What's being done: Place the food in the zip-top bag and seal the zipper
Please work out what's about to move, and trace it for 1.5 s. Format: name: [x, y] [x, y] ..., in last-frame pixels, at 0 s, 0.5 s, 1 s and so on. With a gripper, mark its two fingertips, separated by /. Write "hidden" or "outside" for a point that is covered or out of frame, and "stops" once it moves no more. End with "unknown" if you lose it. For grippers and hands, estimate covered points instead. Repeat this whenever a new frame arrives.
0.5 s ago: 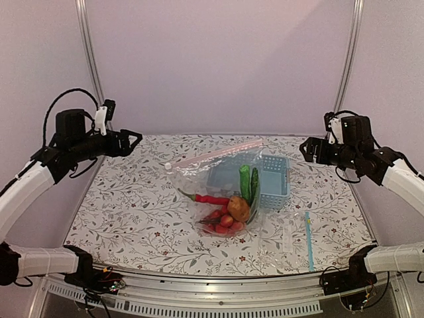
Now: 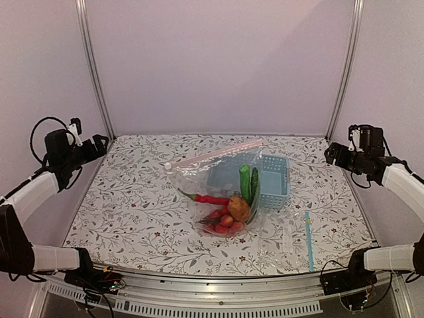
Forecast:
robot's left gripper: [90, 147]/[108, 139] [94, 168]/[114, 163] [91, 165]/[112, 160] [90, 165]/[111, 160]
robot's right gripper: [326, 152]/[347, 160] [334, 157]/[353, 165] stops

